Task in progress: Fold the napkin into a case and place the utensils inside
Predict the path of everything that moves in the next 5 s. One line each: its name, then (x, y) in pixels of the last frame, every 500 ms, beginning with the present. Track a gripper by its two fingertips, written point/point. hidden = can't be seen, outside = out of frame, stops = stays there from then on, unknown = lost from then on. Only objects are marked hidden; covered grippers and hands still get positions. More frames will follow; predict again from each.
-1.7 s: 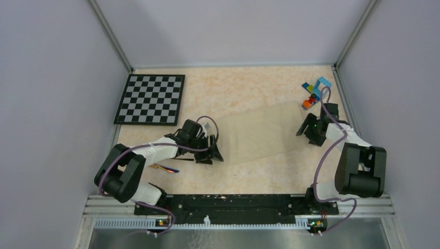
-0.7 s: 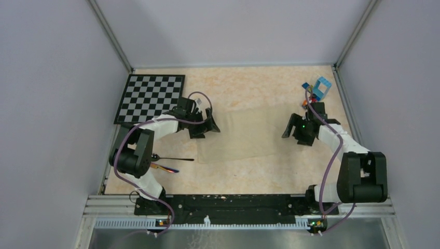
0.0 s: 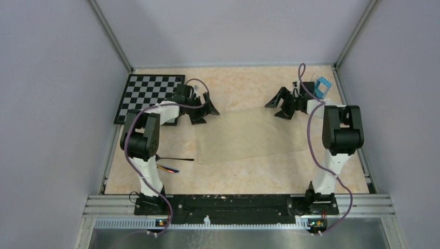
robot's left gripper: (206, 121)/(218, 114) (201, 118)/(213, 110) (200, 117)/(211, 109) (197, 117)/(208, 108) (197, 117)/(208, 109) (199, 109)/(212, 105) (201, 111)/(214, 108) (201, 111)/(214, 108) (201, 110)/(213, 107) (201, 111)/(213, 108) (195, 107)/(209, 104)
robot's right gripper: (266, 106)/(275, 115) (275, 101)/(284, 109) (243, 97)/(250, 104) (261, 99)/(266, 107) (276, 97)/(287, 102) (284, 116)/(298, 117) (283, 122)/(297, 122) (284, 127)/(296, 127) (289, 127)/(289, 127) (309, 123)/(309, 123) (278, 122)/(278, 122)

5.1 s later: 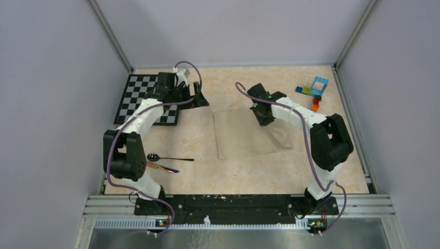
robot's left gripper: (194, 106)/(208, 104) (188, 105)/(202, 102) (187, 105)/(201, 102) (188, 105)/(202, 102) (189, 105)/(202, 102) (202, 133)/(212, 128) (212, 149)/(216, 147) (212, 156)/(215, 155) (214, 155)/(216, 154) stops
robot's right gripper: (267, 124)/(267, 124) (237, 135)/(237, 135) (230, 134)/(230, 134) (226, 137)/(231, 136) (229, 127)/(240, 130) (236, 146)/(240, 146) (221, 149)/(223, 149) (220, 159)/(227, 154) (223, 161)/(227, 156) (222, 160)/(225, 156) (225, 157)/(225, 157)

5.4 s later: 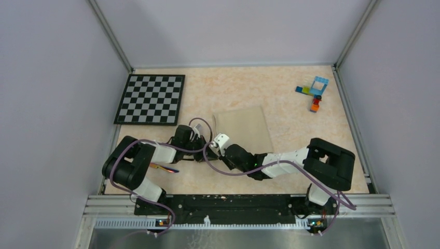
robot's left gripper: (218, 158)/(218, 158) (219, 158)/(219, 158) (219, 158)/(219, 158) (214, 157)/(216, 156) (222, 154)/(222, 154) (222, 156)/(222, 156) (222, 156)/(222, 156) (228, 120)/(228, 119) (219, 120)/(219, 120) (218, 113)/(219, 113) (217, 114)/(217, 114)
robot's right gripper: (223, 156)/(224, 156) (219, 155)/(219, 155) (219, 155)/(221, 154) (231, 140)/(239, 137) (254, 149)/(255, 150) (263, 145)/(266, 146) (269, 146)/(273, 148) (254, 114)/(256, 116) (251, 111)/(253, 113) (252, 105)/(255, 108) (252, 105)/(255, 107)

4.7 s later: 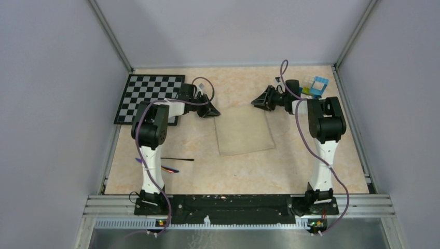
beige cloth napkin: (244, 130) (243, 129) (240, 129) (241, 132) (243, 133) (244, 134) (245, 136) (244, 138) (243, 141) stops
robot's left gripper: (218, 114)/(219, 114) (216, 114)/(217, 113) (202, 105)/(209, 100) (194, 119)/(203, 115) (194, 124)/(203, 121) (194, 130)/(204, 127) (194, 137)/(204, 133) (208, 155)/(215, 152) (213, 156)/(218, 153) (214, 151)/(218, 148) (216, 148)/(217, 147)
robot's right gripper: (252, 103)/(254, 106) (254, 103)/(258, 105) (232, 119)/(233, 119) (224, 143)/(224, 143) (271, 152)/(271, 152) (263, 129)/(263, 129) (241, 127)/(241, 127) (226, 140)/(227, 140) (226, 151)/(227, 151) (222, 154)/(223, 154) (222, 167)/(223, 166)

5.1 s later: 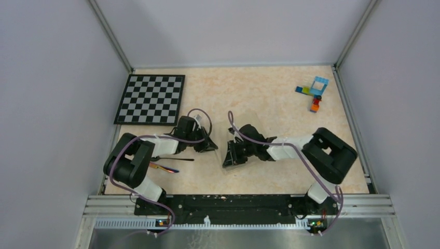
robot's left gripper: (216, 148)/(217, 147) (217, 156)/(224, 153) (221, 163)/(226, 161) (220, 163)/(226, 161) (220, 163)/(226, 161) (220, 163)/(226, 161) (220, 163)/(226, 161) (220, 162)/(226, 160) (220, 162)/(226, 160) (221, 164)/(226, 163) (219, 172)/(224, 171)
robot's right gripper: (223, 165)/(225, 165) (270, 144)/(276, 147) (272, 151)/(276, 153) (271, 152)/(275, 153) (269, 153)/(272, 154) (269, 155)/(274, 156) (270, 153)/(272, 154) (266, 150)/(267, 150) (267, 149)/(269, 150) (255, 141)/(255, 141) (224, 135)/(224, 135)

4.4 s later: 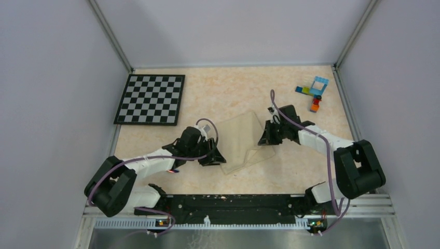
robot's left gripper: (221, 163)/(226, 161) (219, 172)/(224, 170) (218, 174)/(223, 172) (202, 168)/(212, 163) (192, 164)/(203, 158) (193, 164)/(203, 158) (197, 163)/(206, 158) (213, 136)/(214, 135) (213, 130)/(214, 130) stops
robot's right gripper: (259, 144)/(259, 144) (228, 135)/(228, 135) (217, 135)/(217, 135) (212, 132)/(212, 132) (211, 133)/(211, 133) (210, 130)/(210, 130) (207, 130)/(211, 130) (230, 115)/(231, 116) (237, 117)/(238, 117) (232, 114)/(235, 116) (220, 164)/(220, 164)

